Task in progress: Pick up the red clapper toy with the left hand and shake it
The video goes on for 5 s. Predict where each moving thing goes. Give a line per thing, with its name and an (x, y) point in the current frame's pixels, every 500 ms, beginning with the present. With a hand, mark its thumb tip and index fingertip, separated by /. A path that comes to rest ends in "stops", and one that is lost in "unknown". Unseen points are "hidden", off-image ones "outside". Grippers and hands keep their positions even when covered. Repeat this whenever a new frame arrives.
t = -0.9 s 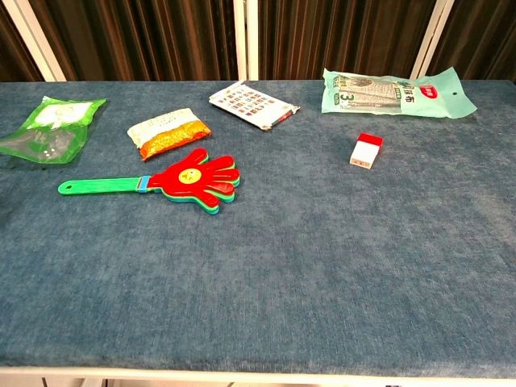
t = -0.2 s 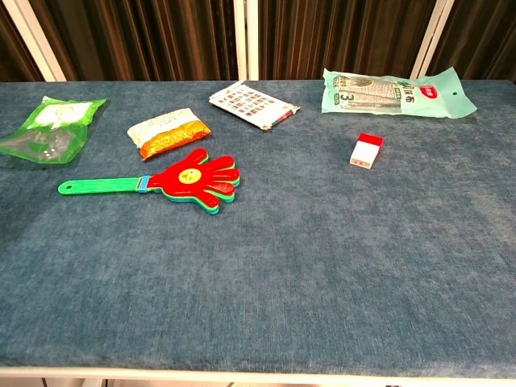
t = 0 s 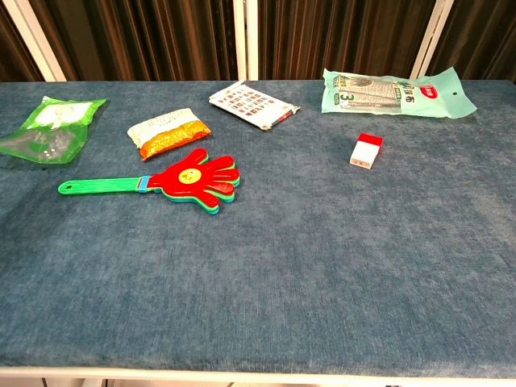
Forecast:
red hand-shaped clapper toy: (168, 181) (168, 181) (168, 181) (168, 181) (164, 182) (156, 138) (142, 127) (132, 106) (105, 54) (103, 40) (124, 78)
left robot hand: outside (98, 202)/(126, 130) (132, 206)/(155, 156) (142, 200)/(154, 173) (142, 197)/(148, 175) (129, 152)/(134, 131) (120, 155)/(124, 142) (117, 145)/(110, 130) (100, 113)/(99, 102) (86, 106)/(99, 97) (85, 119)/(99, 109)

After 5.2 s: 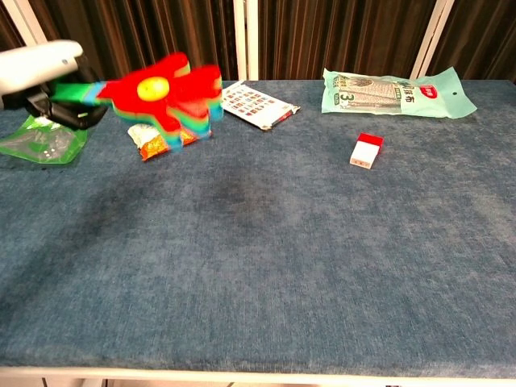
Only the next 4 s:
red hand-shaped clapper toy: (133, 98) (46, 2) (70, 56) (107, 92) (78, 21) (108, 78) (164, 170) (179, 175) (181, 194)
left robot hand: (85, 125)/(98, 115) (62, 51)/(76, 53) (62, 88)/(77, 86) (76, 123)/(91, 116) (85, 83)/(99, 82) (91, 118)/(107, 114) (106, 178)/(125, 165) (121, 185)/(143, 151) (108, 189)/(144, 112)

